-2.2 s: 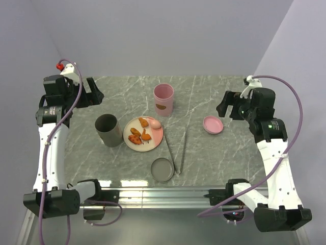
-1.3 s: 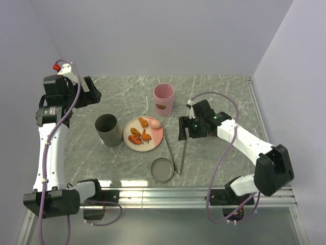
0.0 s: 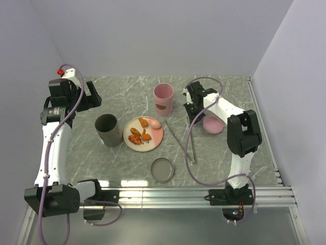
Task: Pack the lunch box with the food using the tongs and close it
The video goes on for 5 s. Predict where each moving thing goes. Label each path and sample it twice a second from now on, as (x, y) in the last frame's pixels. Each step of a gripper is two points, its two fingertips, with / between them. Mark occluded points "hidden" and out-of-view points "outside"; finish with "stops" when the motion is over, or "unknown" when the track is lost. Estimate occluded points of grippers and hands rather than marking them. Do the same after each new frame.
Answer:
metal tongs: (185, 140) (185, 140) (185, 140) (184, 140) (184, 140) (185, 138) (188, 133) (185, 130) (173, 126) (172, 129) (171, 133)
robot's left gripper: (83, 103)/(101, 99) (85, 103)/(103, 101) (90, 103)/(107, 102) (92, 104)/(109, 104) (92, 105)/(109, 103) (91, 105)/(108, 103) (89, 102)/(107, 101) (103, 101)/(118, 111) (141, 112)/(145, 133) (159, 121)/(159, 141) (164, 125)/(163, 141)
robot's right gripper: (191, 124)/(194, 124) (188, 128)/(201, 123) (184, 146)/(196, 142) (181, 149)/(194, 144) (179, 145)/(192, 140) (179, 145)/(191, 140) (185, 138)/(196, 134) (184, 136)/(194, 131) (173, 133)/(178, 128) (169, 138)/(173, 133) (167, 142)/(170, 136)

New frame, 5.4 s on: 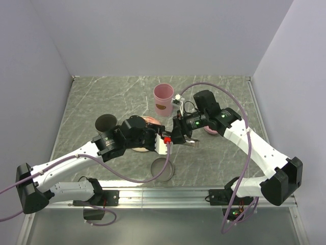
metal tongs: (170, 136) (171, 137) (172, 138) (172, 138) (171, 136) (178, 125) (184, 124) (179, 126) (175, 125) (173, 125) (170, 126)
robot's left gripper: (165, 128)/(164, 140) (165, 130)/(165, 137) (165, 132)/(165, 138) (164, 132)/(164, 137) (164, 124)/(164, 138) (146, 102)/(156, 123) (116, 93)/(130, 102) (110, 99)/(121, 105) (110, 101)/(120, 106) stops
robot's right gripper: (166, 143)/(169, 138) (167, 146)/(170, 140) (167, 146)/(170, 141) (167, 145)/(169, 140) (167, 144)/(170, 141) (177, 132)/(181, 129) (185, 130)/(189, 123) (181, 132)/(184, 124) (177, 131)/(180, 123) (175, 132)/(178, 124) (174, 133)/(176, 126)

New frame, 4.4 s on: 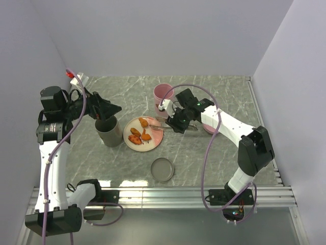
metal tongs: (173, 125) (170, 126) (172, 111) (175, 94) (181, 90) (180, 92) (174, 102) (165, 113) (158, 123) (157, 125) (156, 127)
egg: (155, 124) (155, 124) (154, 104) (153, 82) (163, 80) (162, 95) hidden hidden hidden hidden hidden
robot's left gripper: (110, 102)/(121, 107) (110, 103)/(121, 108) (109, 103)/(120, 107) (109, 102)/(120, 106) (108, 101)/(119, 104) (108, 101)/(119, 104) (105, 98)/(116, 99) (98, 97)/(110, 95) (98, 98)/(110, 96) (98, 99)/(110, 97) (99, 101)/(111, 98)
robot's right gripper: (175, 132)/(178, 124) (174, 133)/(176, 126) (174, 133)/(176, 127) (174, 103)/(178, 97) (181, 95)/(186, 90) (180, 99)/(186, 93) (171, 107)/(177, 99) (162, 126)/(168, 119) (160, 130)/(166, 123) (158, 132)/(165, 126) (157, 133)/(163, 128)

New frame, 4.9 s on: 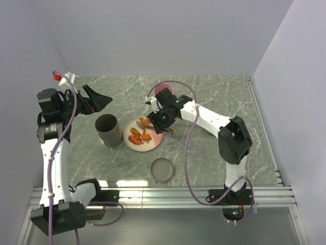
metal tongs: (156, 127) (157, 127) (157, 127) (158, 120) (151, 111) (134, 121) (132, 123) (138, 121) (149, 126) (163, 134) (167, 137)
orange fried chicken drumstick: (144, 121) (143, 122) (143, 122) (140, 113) (129, 103) (111, 116) hidden hidden hidden hidden hidden
robot's left gripper: (99, 101)/(111, 98) (99, 101)/(111, 98) (99, 101)/(111, 99) (99, 101)/(111, 98) (92, 98)/(102, 92) (88, 98)/(96, 91) stops
robot's right gripper: (157, 133)/(163, 128) (158, 133)/(162, 129) (159, 132)/(163, 128) (159, 127)/(163, 123) (151, 116)/(154, 111) (133, 130)/(136, 124) (130, 128)/(133, 122) (130, 129)/(135, 120) (166, 134)/(171, 125) (172, 143)/(176, 134) (168, 145)/(172, 137)

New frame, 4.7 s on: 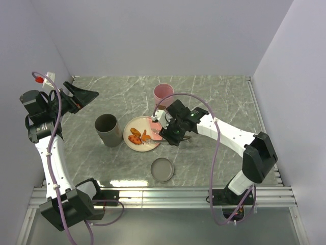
metal tongs: (168, 137) (165, 138) (163, 139) (163, 136) (163, 134) (160, 137) (161, 138) (162, 136) (162, 133) (157, 122) (144, 115)
orange shrimp: (146, 137) (145, 138) (145, 139) (144, 139) (144, 140) (144, 139) (143, 138) (144, 137) (145, 134) (136, 121) (119, 113)
robot's right gripper: (171, 144)/(174, 135) (166, 145)/(169, 137) (167, 144)/(169, 139) (167, 137)/(169, 133) (167, 140)/(170, 132) (164, 144)/(166, 135) (165, 143)/(167, 137) (166, 141)/(167, 135) (167, 139)/(168, 134) (162, 128)/(163, 124) (146, 117)/(148, 112)

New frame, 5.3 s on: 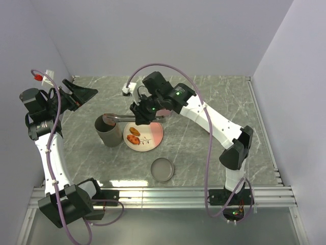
metal tongs: (133, 119) (129, 118) (128, 117) (156, 122) (156, 126) (150, 126) (148, 129) (150, 131) (150, 132) (150, 132) (154, 126)
orange shrimp: (109, 119) (107, 117) (108, 128) hidden hidden hidden hidden hidden hidden hidden hidden
small golden-brown fried piece: (134, 132) (134, 132) (134, 132) (134, 132) (134, 132) (134, 132) (134, 132) (135, 131) (135, 131) (135, 131) (136, 123)
robot's right gripper: (136, 123)/(138, 119) (132, 123)/(133, 119) (130, 125)/(134, 117) (158, 128)/(162, 121) (158, 134)/(163, 128) (151, 132)/(156, 125) (149, 136)/(154, 129) (153, 137)/(157, 130) (153, 138)/(158, 132) (155, 138)/(158, 133) (158, 132)/(160, 127)

